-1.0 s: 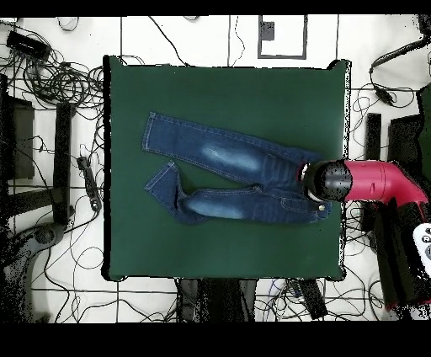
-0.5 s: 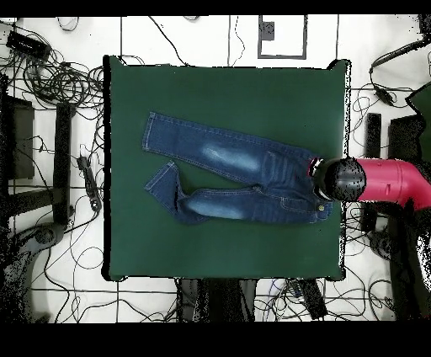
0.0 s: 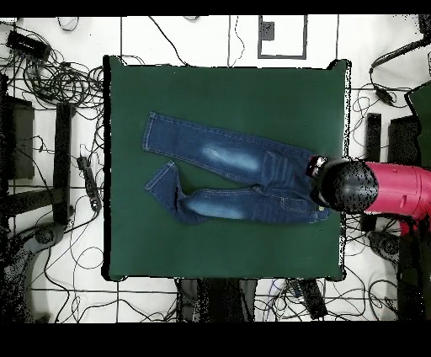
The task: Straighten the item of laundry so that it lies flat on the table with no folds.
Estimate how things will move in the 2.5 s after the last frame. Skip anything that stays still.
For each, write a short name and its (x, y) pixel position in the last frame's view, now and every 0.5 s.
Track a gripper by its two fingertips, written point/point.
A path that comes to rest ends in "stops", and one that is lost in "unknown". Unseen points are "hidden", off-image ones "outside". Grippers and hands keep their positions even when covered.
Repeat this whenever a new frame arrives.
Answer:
gripper: (322, 165)/(337, 171) (281, 179)/(295, 185) (233, 183)/(246, 190) (211, 187)/(223, 195) (244, 185)/(255, 195) (283, 188)/(292, 200)

